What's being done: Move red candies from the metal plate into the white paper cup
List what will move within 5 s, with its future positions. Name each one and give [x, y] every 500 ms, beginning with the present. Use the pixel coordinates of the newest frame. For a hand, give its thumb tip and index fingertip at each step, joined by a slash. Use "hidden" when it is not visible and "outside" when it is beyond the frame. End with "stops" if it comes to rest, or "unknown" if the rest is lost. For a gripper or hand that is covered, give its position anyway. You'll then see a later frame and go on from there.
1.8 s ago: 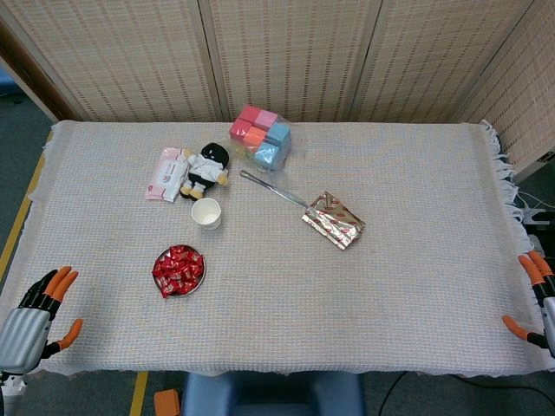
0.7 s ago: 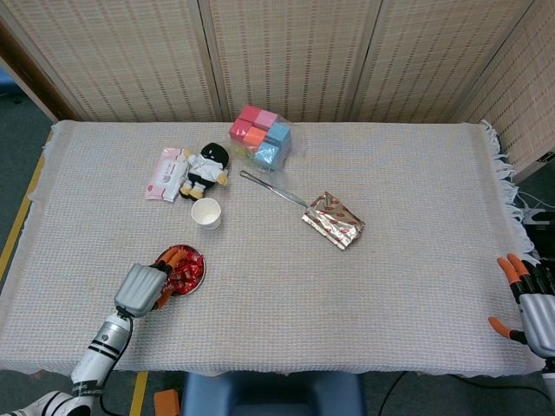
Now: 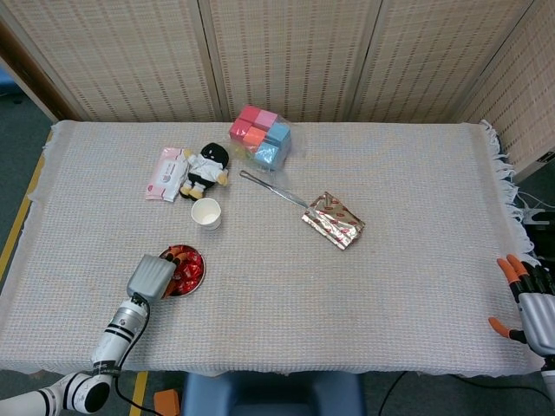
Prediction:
red wrapped candy: [182, 263] [181, 269] [179, 267] [182, 248] [202, 223] [211, 211] [215, 210] [210, 216] stops
left robot hand: [175, 280]/[186, 255] [179, 277]/[183, 261] [178, 273]/[179, 260] [182, 254]/[186, 243] [201, 227]/[204, 215] [212, 216]/[214, 204] [217, 213]/[221, 198] [211, 220]/[220, 202] [173, 277]/[189, 242] [153, 290]/[164, 256] [156, 288]/[165, 261]
right robot hand: [489, 318]/[498, 259] [490, 320]/[499, 260] [491, 319]/[499, 260] [492, 319]/[501, 260] [495, 317]/[505, 258] [499, 316]/[510, 257] [499, 315]/[512, 257] [499, 318]/[510, 258] [494, 320]/[502, 261] [487, 322]/[495, 263] [489, 322]/[497, 263]

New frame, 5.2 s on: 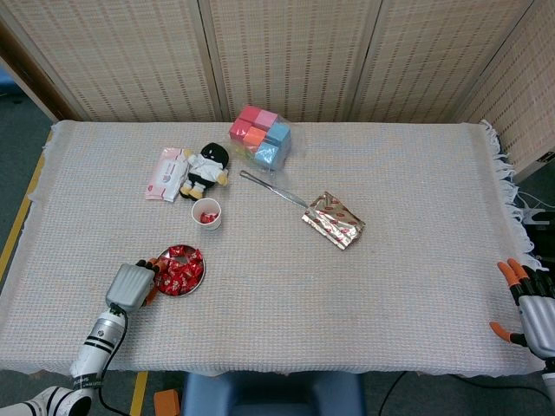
red wrapped candy: [162, 283] [162, 282] [160, 282] [164, 271] [175, 240] [199, 220] [210, 211] stops
left robot hand: [157, 288]/[166, 263] [160, 288]/[166, 271] [162, 287]/[165, 276] [169, 275]/[169, 265] [183, 243]/[182, 233] [205, 224]/[205, 214] [214, 216]/[216, 206] [214, 216]/[220, 196] [207, 235]/[216, 206] [186, 288]/[199, 252] [189, 284]/[204, 250]
right robot hand: [490, 322]/[498, 263] [491, 322]/[499, 263] [491, 322]/[499, 263] [491, 321]/[499, 262] [494, 320]/[503, 261] [496, 319]/[507, 260] [498, 318]/[508, 259] [499, 319]/[509, 259] [496, 320]/[506, 260] [489, 324]/[496, 265] [490, 325]/[498, 265]

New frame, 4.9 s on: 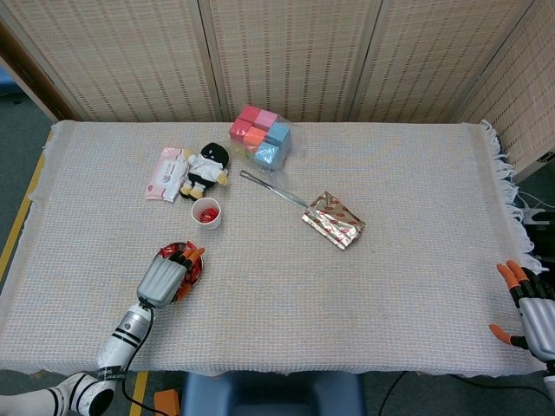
red wrapped candy: [193, 263] [193, 263] [190, 268] [187, 268] [187, 263] [189, 249] [202, 224] [215, 209] [218, 207] [211, 211] [209, 213]
left robot hand: [189, 285]/[205, 250] [190, 280]/[202, 251] [189, 280]/[196, 261] [188, 275]/[191, 261] [189, 268]/[190, 257] [191, 253]/[191, 243] [206, 228]/[207, 218] [219, 214]/[220, 204] [221, 211]/[224, 202] [218, 210]/[226, 198] [207, 232]/[220, 203]
right robot hand: [489, 325]/[498, 265] [492, 324]/[499, 264] [492, 324]/[499, 264] [492, 324]/[500, 264] [492, 324]/[500, 264] [493, 323]/[501, 264] [494, 321]/[503, 262] [498, 320]/[508, 261] stops

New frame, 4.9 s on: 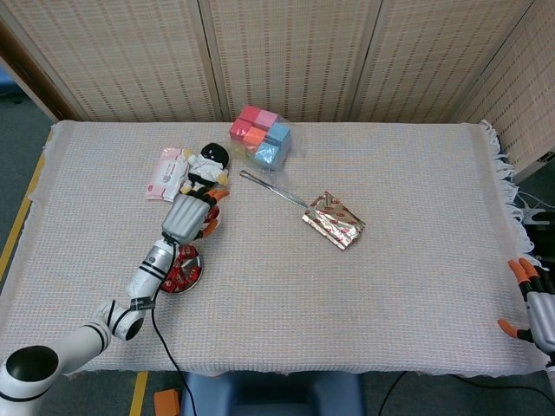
red wrapped candy: [174, 267] [174, 267] [174, 267] [174, 268] [172, 271] [170, 272] [170, 269] [177, 253] [198, 227] [212, 211] [208, 211]
red wrapped candy: [163, 283] [163, 283] [163, 283] hidden hidden [157, 288] [153, 288] [150, 288] hidden hidden hidden
left robot hand: [216, 220]/[229, 192] [172, 282]/[183, 244] [170, 280]/[182, 249] [172, 280]/[181, 256] [173, 279]/[179, 263] [172, 279]/[176, 265] [174, 274]/[176, 262] [182, 257]/[182, 246] [202, 232]/[204, 220] [215, 216]/[218, 205] [208, 221]/[214, 202]
right robot hand: [498, 320]/[509, 261] [493, 324]/[500, 264] [491, 326]/[499, 266] [491, 326]/[500, 266] [492, 326]/[500, 266] [493, 326]/[501, 266] [493, 326]/[502, 266] [494, 325]/[502, 265] stops

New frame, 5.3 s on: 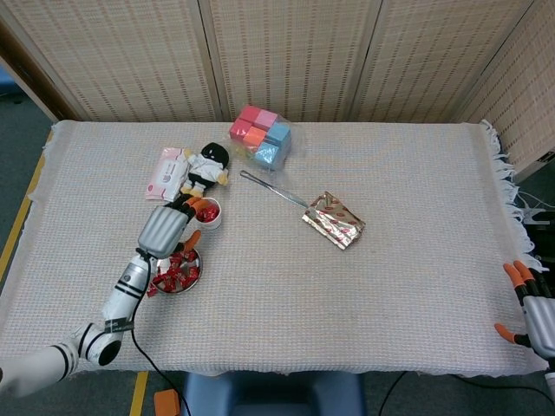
red wrapped candy: [149, 288] [149, 288] [149, 288] [149, 288] [149, 289] [152, 289] [152, 287] [154, 285] [164, 255] [193, 212] [206, 211]
left robot hand: [199, 231]/[208, 203] [140, 297]/[146, 265] [144, 298]/[149, 269] [146, 296]/[150, 273] [148, 295]/[151, 280] [151, 295]/[154, 281] [148, 292]/[150, 280] [151, 291]/[153, 280] [161, 261]/[163, 249] [192, 218]/[193, 207] [202, 213]/[208, 189]
right robot hand: [495, 324]/[504, 264] [487, 328]/[493, 268] [486, 329]/[491, 269] [487, 330]/[492, 269] [487, 329]/[493, 269] [487, 328]/[493, 269] [487, 329]/[493, 269] [487, 329]/[494, 269] [489, 328]/[496, 268] [496, 324]/[505, 264] [496, 323]/[506, 263]

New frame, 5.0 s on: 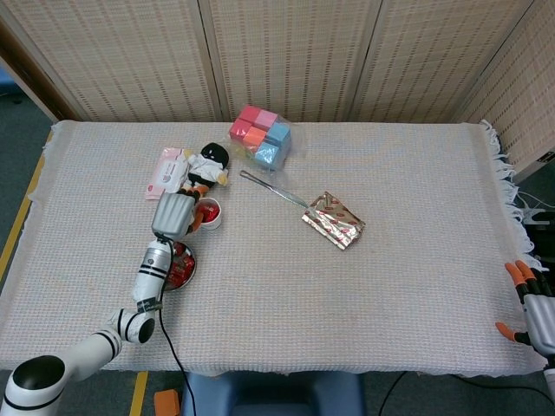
red wrapped candy: [187, 263] [187, 263] [187, 263] [187, 263] [186, 266] [182, 270] [179, 269] [177, 256] [187, 226] [203, 209] [209, 208]
left robot hand: [202, 213]/[208, 189] [189, 242]/[196, 209] [172, 283]/[181, 249] [181, 279]/[189, 254] [179, 277]/[186, 258] [175, 278]/[179, 263] [174, 274]/[177, 261] [174, 261]/[176, 249] [186, 231]/[188, 219] [200, 213]/[202, 199] [201, 213]/[208, 187]

